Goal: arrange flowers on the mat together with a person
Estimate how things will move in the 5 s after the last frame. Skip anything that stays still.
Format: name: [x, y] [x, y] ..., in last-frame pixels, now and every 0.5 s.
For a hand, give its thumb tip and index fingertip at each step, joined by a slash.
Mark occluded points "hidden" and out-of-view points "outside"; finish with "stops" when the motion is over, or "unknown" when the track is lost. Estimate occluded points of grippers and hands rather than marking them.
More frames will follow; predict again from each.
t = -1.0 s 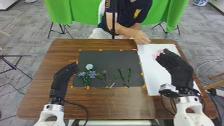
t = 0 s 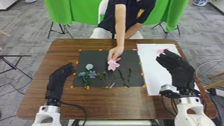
pink star-shaped lily: [113, 65] [111, 70] stops
round teal flower: hidden hidden hidden hidden hidden [176, 56] [173, 56] [168, 56] [167, 56] [166, 56] hidden
right robot hand: [193, 69]/[165, 50] [193, 70]/[165, 50] [193, 69]/[166, 50] [191, 68]/[168, 50] [185, 67]/[173, 51] [181, 66]/[175, 53] [177, 68]/[174, 56] [175, 71]/[173, 60] [173, 69]/[168, 57] [168, 67]/[160, 56] [165, 68]/[160, 57]
person's hand: [114, 60]/[109, 62] [112, 64]/[107, 66] [124, 47]/[122, 50] [143, 24]/[146, 27] outside outside outside outside outside outside outside

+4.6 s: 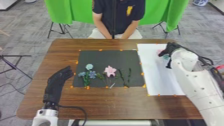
round teal flower: [166, 56] hidden hidden hidden [125, 63] [124, 67] [122, 70] stops
narrow pink flower: [162, 51] [162, 51] [162, 51] [162, 51] [162, 51] [162, 51] [162, 51] [162, 51] [162, 51] [159, 54] [150, 61]
left robot hand: [73, 73]/[70, 66] [73, 73]/[70, 66] [73, 73]/[70, 65] [73, 72]/[70, 65] [74, 72]/[71, 64] [75, 72]/[71, 64] [75, 72]/[72, 64] [75, 72]/[73, 65] [76, 71]/[75, 65] stops
right robot hand: [166, 67]/[159, 55] [165, 68]/[160, 57] [164, 70]/[162, 59] [152, 70]/[147, 62] [136, 70]/[128, 64] [133, 73]/[125, 68] [133, 74]/[125, 69] [155, 71]/[140, 63] [182, 66]/[160, 56] [197, 64]/[170, 52] [191, 66]/[168, 53]
person's hand: outside outside outside outside outside outside outside outside outside [143, 34]/[146, 36] [140, 48]/[141, 50]

